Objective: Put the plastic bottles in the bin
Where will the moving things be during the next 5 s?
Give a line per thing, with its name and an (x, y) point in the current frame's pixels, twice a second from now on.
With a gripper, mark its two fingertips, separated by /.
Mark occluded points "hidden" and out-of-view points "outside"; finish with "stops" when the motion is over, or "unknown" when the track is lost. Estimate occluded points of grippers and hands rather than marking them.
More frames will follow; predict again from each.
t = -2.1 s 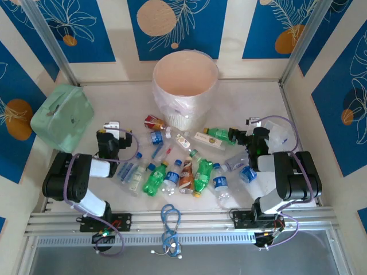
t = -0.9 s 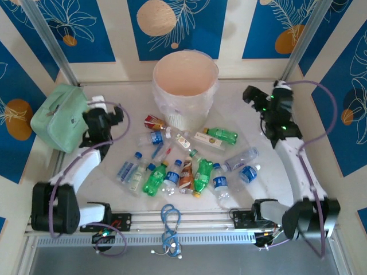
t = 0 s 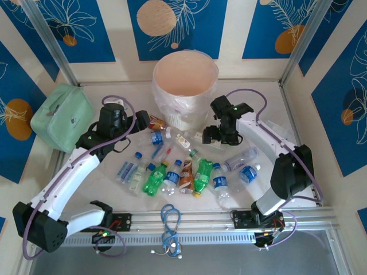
clear square bottle with cream label: (206, 140) (206, 140) (207, 141) (208, 143) (209, 145) (209, 146) (210, 148) (213, 149) (213, 148) (209, 144) (193, 146)
robot's left gripper: (128, 122)/(145, 116) (129, 125)/(145, 117) (129, 127)/(145, 119) (130, 127)/(145, 119) (130, 127)/(145, 120) (130, 129)/(145, 121) (131, 131)/(145, 123) (131, 131)/(145, 123) (131, 131)/(145, 123) (134, 120)/(151, 112) (162, 121)/(173, 116)
robot's right gripper: (209, 143)/(227, 143) (206, 140)/(224, 139) (206, 141)/(223, 139) (207, 144)/(224, 142) (207, 146)/(225, 144) (206, 147)/(223, 144) (207, 152)/(225, 148) (210, 153)/(224, 150) (211, 152)/(222, 149) (209, 150)/(219, 147) (191, 156)/(200, 151)

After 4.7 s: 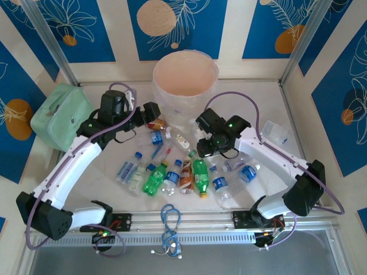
clear square bottle with cream label: (204, 143) (185, 148) (183, 149) (181, 147) (175, 105) (179, 61) (185, 63) hidden hidden hidden hidden
robot's left gripper: (143, 117)/(159, 111) (164, 124)/(173, 121) (165, 126)/(170, 124) (167, 124)/(171, 121) (155, 93)/(158, 89) (156, 51)/(158, 46) (164, 53)/(167, 48) (168, 65)/(174, 59) (163, 64)/(174, 55) (140, 67)/(153, 61) (144, 114)/(156, 111)
robot's right gripper: (204, 152)/(215, 149) (186, 155)/(196, 150) (182, 158)/(192, 152) (180, 156)/(190, 149) (194, 136)/(213, 130) (226, 130)/(245, 136) (235, 130)/(252, 139) (246, 135)/(261, 148) (247, 142)/(263, 155) (249, 150)/(263, 163) (246, 164)/(260, 177)

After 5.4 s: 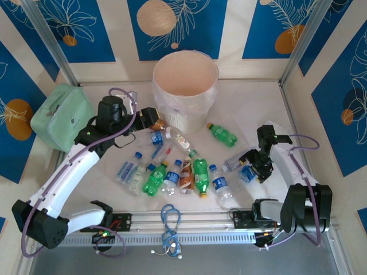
blue-label bottle with white cap: (245, 176) (244, 176) (243, 176) (242, 157) (222, 124) (209, 102) (204, 99) (202, 98) (197, 86) (187, 66) (179, 66)
robot's left gripper: (147, 117)/(158, 114) (148, 118)/(159, 114) (148, 118)/(160, 114) (150, 116)/(163, 111) (177, 112)/(184, 109) (194, 114)/(196, 110) (197, 111)/(197, 107) (197, 110)/(197, 107) (197, 108)/(198, 105) (172, 61)/(179, 60) (171, 81)/(181, 81)
robot's right gripper: (245, 166)/(257, 178) (243, 167)/(255, 180) (244, 168)/(254, 178) (244, 147)/(253, 156) (221, 106)/(226, 114) (212, 86)/(214, 94) (207, 84)/(208, 92) (207, 84)/(209, 93) (212, 84)/(217, 100) (239, 112)/(249, 129) (240, 140)/(254, 155)

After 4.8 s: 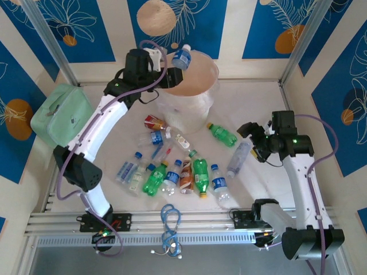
clear bluish bottle with white cap: (239, 159) (239, 159) (239, 159) (239, 159) (238, 159) (235, 154) (231, 142) (201, 118) (183, 117) (180, 117) (178, 115)
robot's left gripper: (172, 75)/(182, 74) (169, 79)/(180, 79) (166, 78)/(182, 78) (148, 81)/(165, 80) (154, 111)/(167, 109) (157, 113)/(168, 110) (157, 112)/(169, 108) (168, 109)/(179, 104) (178, 101)/(181, 98) (183, 103)/(184, 100) (183, 102)/(184, 100)
robot's right gripper: (240, 134)/(252, 150) (240, 142)/(254, 158) (235, 148)/(250, 161) (230, 160)/(246, 169) (228, 160)/(242, 168) (229, 161)/(240, 168) (224, 148)/(235, 153) (194, 128)/(205, 128) (178, 128)/(188, 126) (173, 130)/(182, 127) (173, 129)/(183, 126)

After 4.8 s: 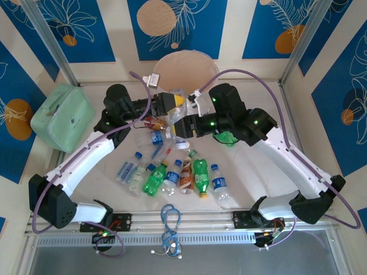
clear bluish bottle with white cap: (179, 117) (176, 112) (171, 105) (169, 100) (175, 66) hidden hidden hidden hidden hidden hidden
robot's left gripper: (183, 103)/(184, 101) (176, 98)/(178, 94) (164, 90)/(165, 82) (161, 85)/(161, 78) (165, 56)/(167, 47) (168, 63)/(173, 48) (153, 61)/(163, 48) (133, 115)/(146, 105) (132, 122)/(144, 112) stops
robot's right gripper: (173, 129)/(182, 127) (175, 125)/(191, 122) (182, 122)/(193, 122) (180, 121)/(192, 122) (223, 119)/(235, 127) (229, 128)/(240, 137) (229, 127)/(245, 140) (225, 121)/(242, 131) (216, 123)/(233, 129) (214, 135)/(231, 139) (216, 140)/(228, 143)

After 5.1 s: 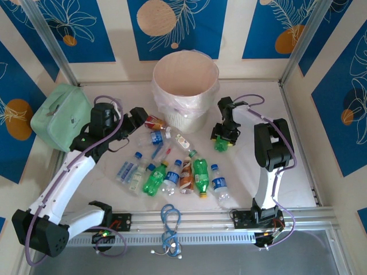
green bottle with yellow cap: (223, 137) (227, 132) (222, 94) (208, 64) (194, 79) hidden hidden hidden hidden hidden hidden
robot's left gripper: (134, 124)/(146, 114) (134, 125)/(146, 115) (134, 127)/(146, 116) (134, 128)/(146, 118) (134, 128)/(146, 118) (134, 128)/(146, 118) (134, 128)/(146, 118) (132, 131)/(144, 120) (133, 132)/(145, 122) (132, 133)/(143, 123) (133, 139)/(144, 129)
robot's right gripper: (216, 141)/(228, 144) (221, 138)/(231, 141) (223, 103)/(235, 107) (201, 70)/(213, 73) (191, 76)/(208, 80) (201, 79)/(216, 84) (207, 83)/(220, 87) (204, 89)/(224, 94) (220, 150)/(241, 152) (216, 183)/(235, 186) (215, 180)/(234, 184)

